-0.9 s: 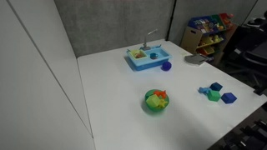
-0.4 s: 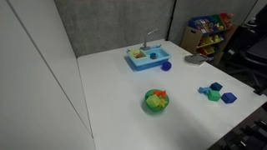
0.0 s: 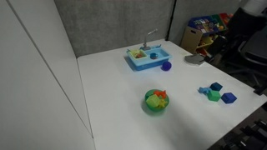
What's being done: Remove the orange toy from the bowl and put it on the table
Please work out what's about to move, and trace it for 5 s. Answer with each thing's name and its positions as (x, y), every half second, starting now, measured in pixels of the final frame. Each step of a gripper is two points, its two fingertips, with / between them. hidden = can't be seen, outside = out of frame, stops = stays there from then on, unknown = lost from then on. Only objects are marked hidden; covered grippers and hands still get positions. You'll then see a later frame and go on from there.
orange toy: (160, 94) (160, 94) (160, 94) (160, 94) (160, 94) (160, 94) (160, 94) (160, 94) (159, 94) (159, 93) (159, 88)
gripper: (221, 55)/(207, 61) (203, 67)/(190, 73) (191, 76)/(180, 82) (189, 76)/(178, 83) (184, 81)/(177, 88) (175, 85)/(171, 93) (171, 90)/(168, 98) (167, 90)/(163, 98) (164, 91)/(162, 95) (162, 91)/(162, 92) (162, 88)/(161, 89)

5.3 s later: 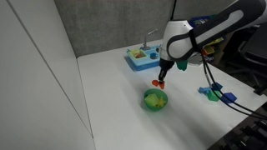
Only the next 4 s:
orange toy: (159, 84) (169, 73) (184, 79) (198, 87) (199, 94) (199, 99) stops
gripper: (162, 82)/(161, 83) (171, 72)/(171, 72) (188, 75)/(187, 76) (201, 86)/(200, 86) (202, 91)/(200, 92) (202, 84)/(196, 88) (205, 77)/(196, 81) (211, 68)/(199, 72) (221, 56)/(207, 61)

